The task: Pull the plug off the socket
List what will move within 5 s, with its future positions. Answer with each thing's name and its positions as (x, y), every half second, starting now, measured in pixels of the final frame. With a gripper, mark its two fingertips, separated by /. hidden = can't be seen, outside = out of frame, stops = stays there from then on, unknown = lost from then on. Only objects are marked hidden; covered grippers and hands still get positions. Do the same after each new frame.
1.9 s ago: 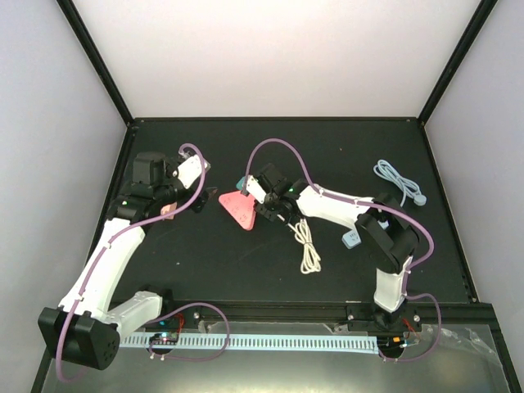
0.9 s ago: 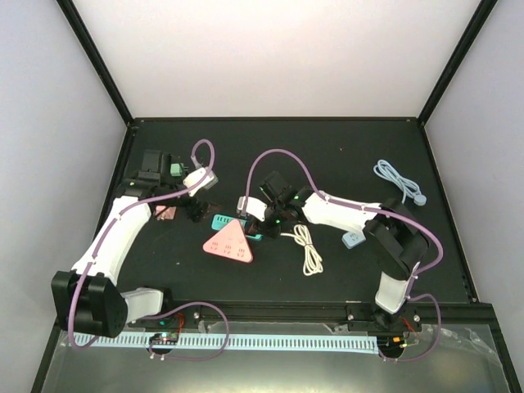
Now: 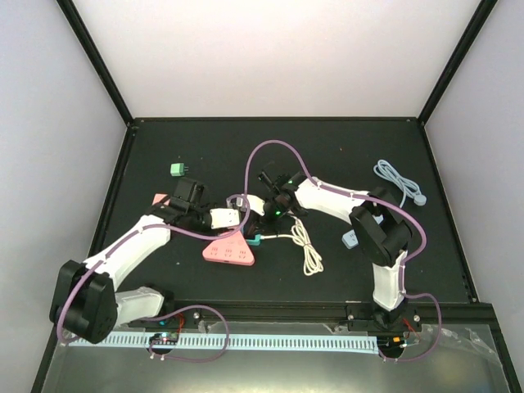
black plug with thin cable: (251, 232) (255, 230) (255, 230) (255, 230) (255, 230) (255, 229) (254, 225) (257, 191) (254, 178) (250, 165) (240, 163)
robot's left gripper: (232, 223)/(233, 229) (236, 221)/(236, 225) (229, 222)/(229, 225) (234, 227)/(234, 230) (236, 229)/(236, 232) (236, 228)/(235, 230) (235, 227)/(235, 230) (239, 215)/(239, 221) (233, 166)/(245, 190) (234, 154)/(248, 176) (234, 156)/(242, 167)
robot's right gripper: (251, 233)/(251, 227) (254, 233)/(254, 227) (253, 233)/(254, 227) (253, 233)/(254, 226) (253, 233)/(254, 227) (253, 232)/(254, 225) (253, 230)/(253, 224) (258, 191)/(259, 185) (257, 153)/(261, 148) (247, 158)/(250, 155) (242, 161)/(245, 158)

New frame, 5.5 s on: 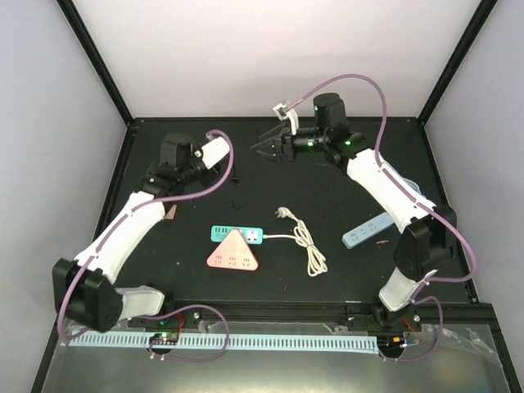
black plug with thin cable: (224, 167) (188, 169) (160, 179) (152, 188) (152, 192) (152, 194) hidden hidden (152, 194) stops
robot's left gripper: (213, 150)/(222, 160) (180, 158)/(189, 164) (150, 174)/(159, 178) (145, 188)/(154, 192) (143, 190)/(159, 196) (133, 168)/(157, 180) (157, 161)/(179, 183) (199, 194)/(210, 221) (215, 225)/(219, 252) (213, 225)/(218, 254) (217, 232)/(214, 265)
robot's right gripper: (253, 150)/(261, 139) (260, 155)/(269, 141) (263, 170)/(271, 155) (267, 193)/(274, 181) (266, 212)/(272, 204) (263, 222)/(269, 215) (261, 230)/(267, 225) stops

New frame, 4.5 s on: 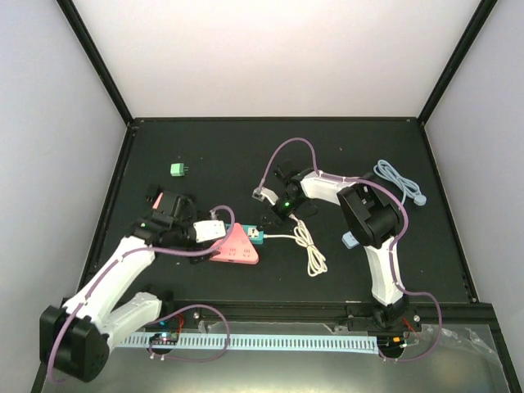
pink triangular socket adapter: (235, 246) (235, 246) (235, 246) (238, 237) (243, 219) (246, 207) stops
teal power strip with white cord: (237, 233) (237, 233) (238, 233) (243, 226) (253, 212) (260, 202) stops
robot's left gripper: (213, 225)/(218, 254) (217, 232)/(213, 264) (232, 241)/(226, 268) (233, 232)/(229, 251) (236, 211)/(235, 228) (235, 186)/(240, 213) (227, 197)/(244, 220) (227, 211)/(242, 217) (220, 216)/(235, 215) (223, 215)/(236, 211) (228, 212)/(237, 207)
robot's right gripper: (259, 229)/(263, 225) (259, 229)/(263, 225) (259, 230)/(263, 226) (264, 225)/(268, 222) (270, 217)/(275, 214) (271, 212)/(277, 209) stops

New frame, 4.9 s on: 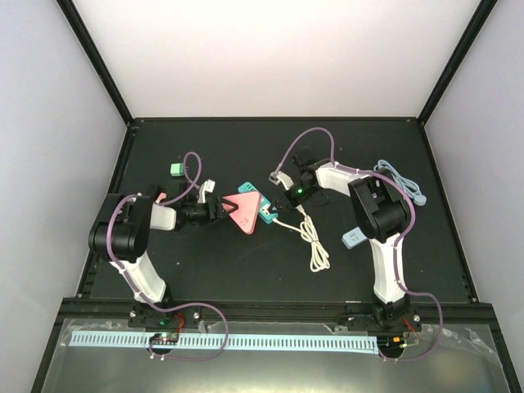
pink triangular socket adapter: (245, 209) (245, 209) (245, 207) (246, 205) (246, 204) (247, 201) (245, 198) (238, 191) (219, 180) (212, 178) (209, 178)
robot's left gripper: (228, 212)/(237, 207) (231, 212)/(237, 208) (234, 208)/(239, 205) (236, 207)/(239, 203) (238, 205)/(240, 203) (238, 203)/(239, 200) (237, 200)/(238, 198) (230, 192)/(232, 191) (211, 181)/(214, 182) (201, 178)/(204, 178) (199, 178)/(202, 179)
robot's right gripper: (270, 212)/(275, 209) (270, 212)/(275, 209) (271, 212)/(276, 209) (271, 211)/(276, 209) (271, 211)/(276, 209) (270, 211)/(275, 208) (270, 211)/(275, 208) (268, 212)/(277, 206) (257, 211)/(272, 193) (256, 210)/(271, 193) (259, 211)/(266, 199)

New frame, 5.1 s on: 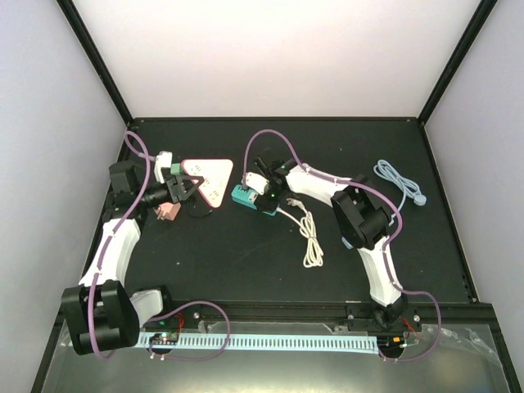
pink triangular socket adapter: (209, 179) (207, 179) (205, 179) (205, 183) (208, 197) (214, 217) (214, 235) (212, 241) (211, 239) (210, 236) (210, 234)
teal power strip with white cord: (255, 200) (270, 181) (298, 161) (318, 156) stops
robot's left gripper: (198, 179)/(201, 179) (196, 179)/(199, 180) (193, 180)/(197, 180) (194, 182)/(198, 183) (196, 195)/(200, 197) (211, 212)/(214, 216) (208, 229)/(210, 233) (207, 233)/(209, 236) (206, 232)/(210, 235) (206, 225)/(212, 229) (205, 218)/(213, 224)
robot's right gripper: (260, 209)/(266, 196) (276, 190)/(278, 176) (308, 168)/(308, 154) (329, 165)/(329, 151) (329, 174)/(329, 152) (321, 163)/(326, 139) (308, 157)/(322, 132) (309, 184)/(324, 157) (308, 191)/(323, 167) stops

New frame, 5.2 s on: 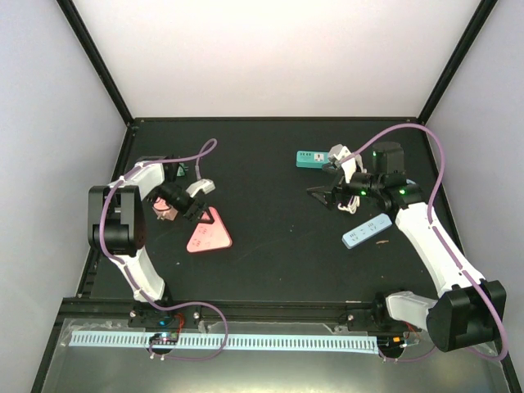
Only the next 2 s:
robot's left gripper: (205, 216)/(213, 223) (203, 208)/(214, 216) (188, 172)/(209, 189) (172, 145)/(200, 161) (160, 162)/(189, 171)
robot's right gripper: (307, 192)/(322, 168) (307, 193)/(322, 170) (313, 180)/(334, 158) (354, 145)/(382, 134) (381, 163)/(408, 162)

